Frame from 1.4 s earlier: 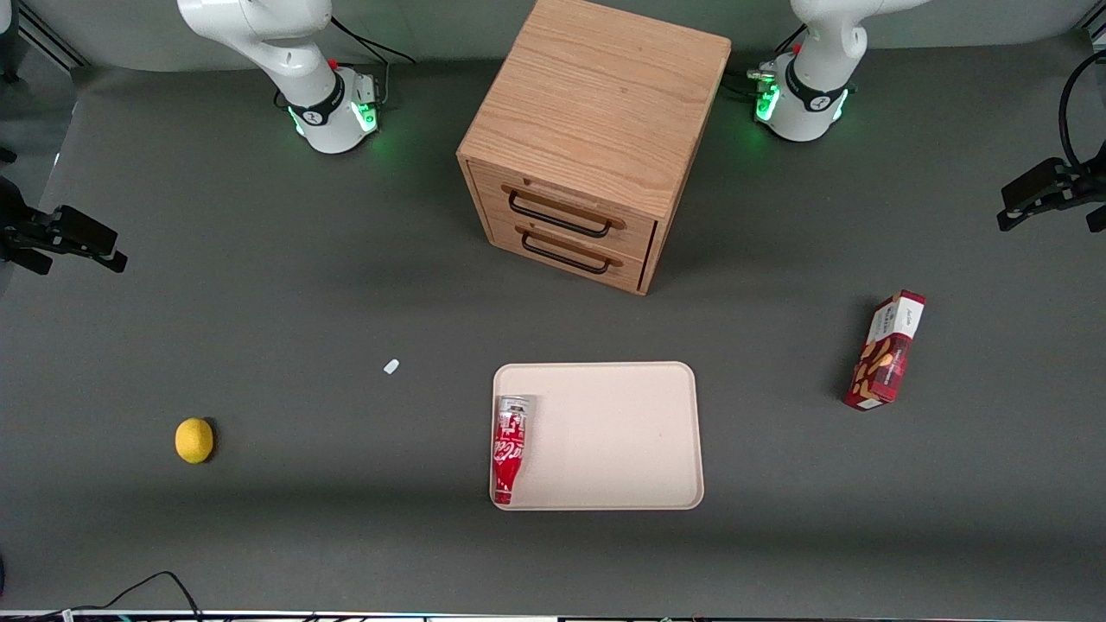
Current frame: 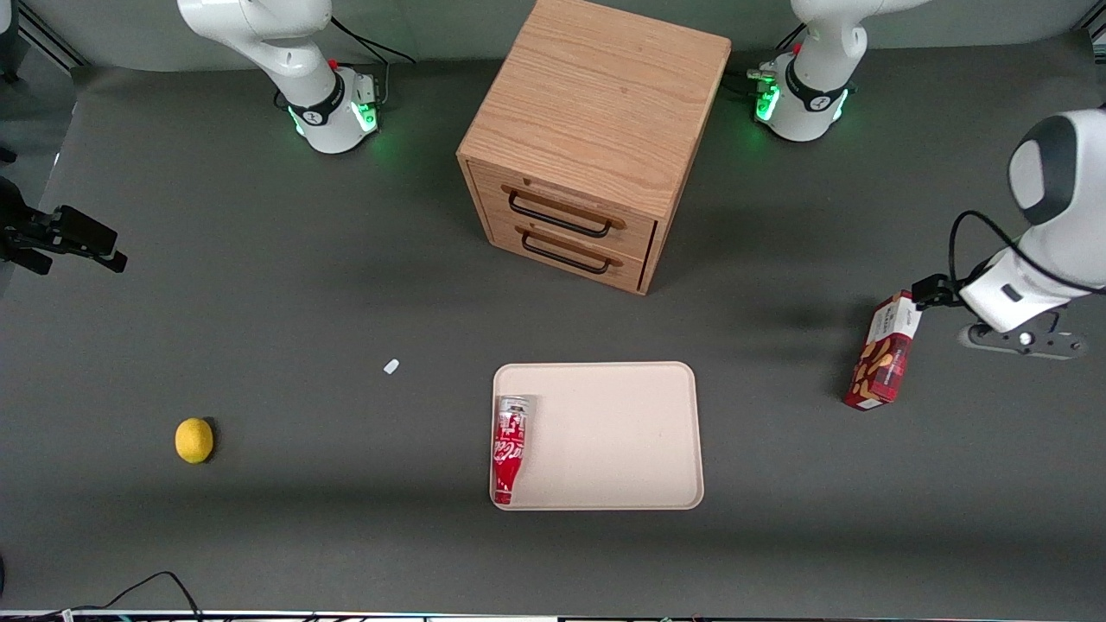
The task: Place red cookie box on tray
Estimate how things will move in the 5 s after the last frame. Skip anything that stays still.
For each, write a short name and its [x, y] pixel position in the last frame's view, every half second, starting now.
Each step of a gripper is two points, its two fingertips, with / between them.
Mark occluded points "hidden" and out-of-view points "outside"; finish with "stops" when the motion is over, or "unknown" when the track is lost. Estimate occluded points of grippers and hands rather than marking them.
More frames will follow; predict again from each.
red cookie box: [885, 349] [885, 349] [885, 349] [886, 349] [887, 350] [891, 352] [919, 354] [924, 353] [822, 384] [721, 420] [690, 425]
gripper: [921, 305]/[984, 312] [884, 329]/[939, 341] [861, 340]/[911, 352] [864, 343]/[911, 355] [872, 348]/[900, 355] [880, 351]/[890, 354] [915, 355]/[924, 357] [928, 354]/[940, 356] [813, 384]/[824, 383] [709, 426]/[718, 426] [679, 428]/[688, 428]

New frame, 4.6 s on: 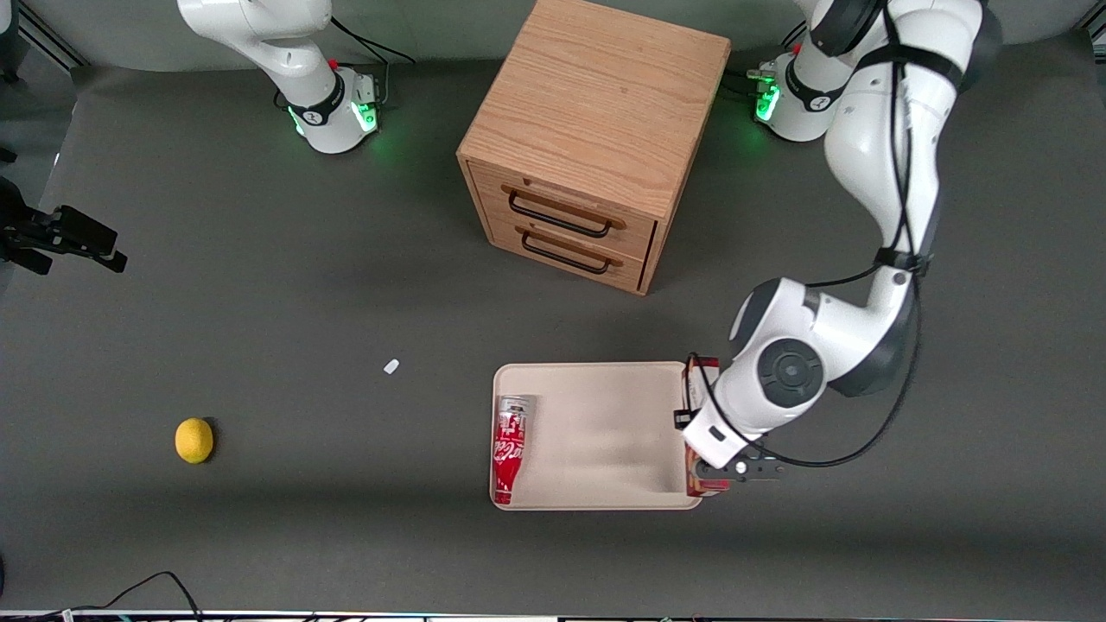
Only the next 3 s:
gripper: [698, 429]/[707, 429] [679, 428]/[688, 428] [672, 432]/[694, 431] [659, 443]/[709, 440] [727, 436]/[786, 428] [881, 330]/[951, 322] [978, 262]/[1055, 257]

